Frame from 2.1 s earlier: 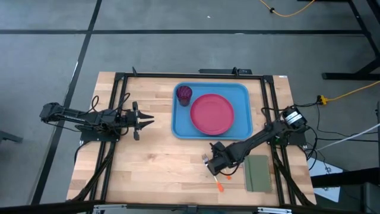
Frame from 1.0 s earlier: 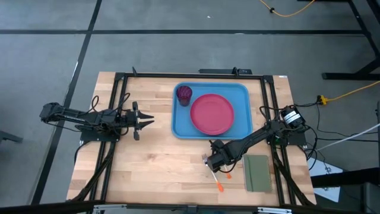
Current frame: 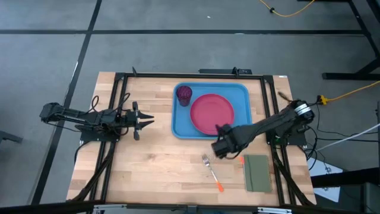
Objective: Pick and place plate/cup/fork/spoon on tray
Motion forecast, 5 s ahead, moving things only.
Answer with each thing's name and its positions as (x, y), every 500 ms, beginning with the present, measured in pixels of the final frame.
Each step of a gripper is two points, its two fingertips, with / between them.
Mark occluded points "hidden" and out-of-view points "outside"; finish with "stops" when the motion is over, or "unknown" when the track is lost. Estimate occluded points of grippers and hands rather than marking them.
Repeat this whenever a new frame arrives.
orange-handled spoon: (233, 148) (239, 123) (242, 115) stops
robot's right gripper: (231, 144)/(231, 144) (240, 114)/(240, 114) (240, 112)/(240, 112) (244, 112)/(244, 112) (243, 111)/(245, 110) (241, 112)/(244, 112) (229, 112)/(232, 111) (221, 135)/(223, 134) (218, 154)/(221, 152) (213, 162)/(216, 160) (208, 168)/(212, 165)

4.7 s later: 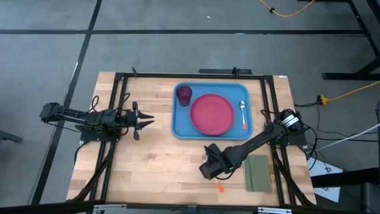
orange-handled fork: (213, 173) (213, 173) (214, 172) (219, 167) (231, 147) (237, 119) (238, 115) stops
robot's right gripper: (211, 163)/(214, 160) (208, 170)/(212, 167) (210, 169)/(212, 167) (215, 163)/(215, 163) (227, 137)/(227, 137) (240, 112)/(240, 112) (237, 108)/(237, 108) stops

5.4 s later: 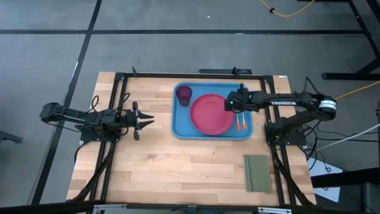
robot's right gripper: (236, 105)/(239, 105) (217, 110)/(219, 109) (209, 120)/(209, 116) (225, 124)/(225, 121) (235, 120)/(234, 117) (248, 120)/(247, 116) (249, 120)/(248, 116) (244, 121)/(243, 118) (239, 121)/(238, 118) stops

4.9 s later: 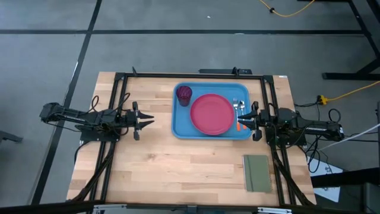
robot's left gripper: (154, 117)/(155, 121) (152, 115)/(153, 119) (150, 118)/(150, 122) (150, 120)/(150, 123) (150, 124)/(150, 127) (150, 124)/(150, 127) (150, 123)/(150, 127) (152, 128)/(151, 131) (154, 117)/(154, 120) (154, 117)/(154, 120) (153, 112)/(153, 115)

